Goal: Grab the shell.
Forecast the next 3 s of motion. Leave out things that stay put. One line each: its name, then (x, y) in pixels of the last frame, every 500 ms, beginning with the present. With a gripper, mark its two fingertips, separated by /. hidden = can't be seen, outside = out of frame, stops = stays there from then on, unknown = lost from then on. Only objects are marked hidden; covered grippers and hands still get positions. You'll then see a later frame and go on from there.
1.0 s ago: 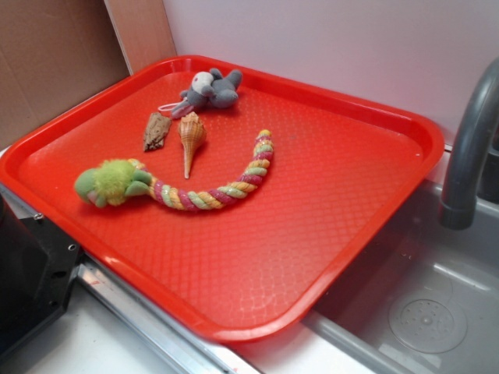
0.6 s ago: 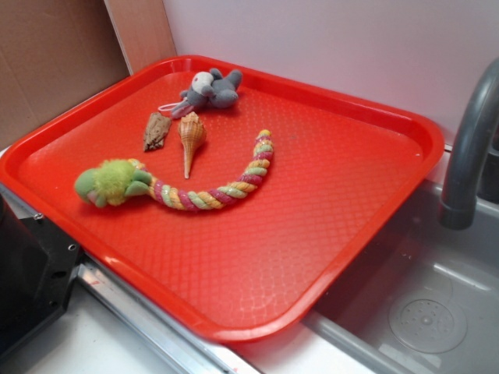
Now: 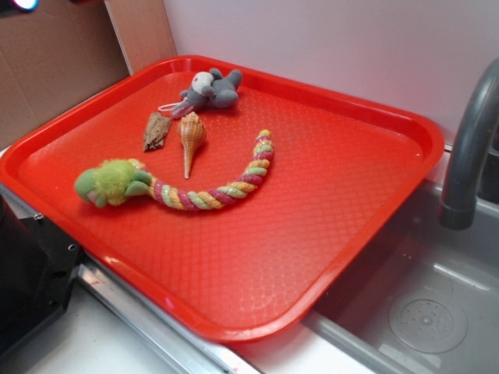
orange spiral seashell: (191, 138) (191, 138) (191, 138) (195, 137) (191, 125) (177, 93) (162, 62)
robot's right gripper: (42, 12)/(105, 0) (123, 62)/(184, 50) (154, 105)/(212, 100) (173, 141)/(227, 139) (188, 141)/(229, 139) (180, 141)/(218, 141) (174, 71)/(213, 70)

